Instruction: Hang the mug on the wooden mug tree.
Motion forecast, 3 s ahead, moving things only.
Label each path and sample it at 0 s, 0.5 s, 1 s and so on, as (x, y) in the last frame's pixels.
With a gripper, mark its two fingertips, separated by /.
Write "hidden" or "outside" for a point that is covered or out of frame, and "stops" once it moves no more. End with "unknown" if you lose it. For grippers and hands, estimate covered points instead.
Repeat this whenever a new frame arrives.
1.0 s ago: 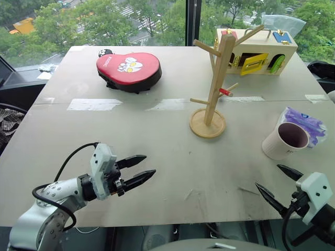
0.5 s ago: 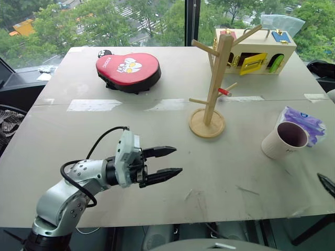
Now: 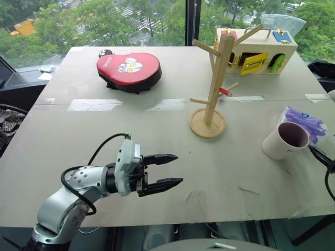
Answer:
pale pink mug: (285, 141) (281, 138) (270, 134) (247, 125) (228, 118) (225, 116) (223, 114)
left gripper: (178, 157)/(183, 179) (176, 158)/(184, 181) (173, 153)/(182, 174) (164, 146)/(173, 165) (160, 143)/(170, 162) (157, 136)/(168, 155) (155, 129)/(167, 148)
right gripper: (331, 133)/(308, 145) (304, 131)/(289, 141) (284, 125)/(281, 128) (261, 108)/(258, 111) (246, 98)/(242, 103) (254, 97)/(245, 107) (263, 96)/(248, 111)

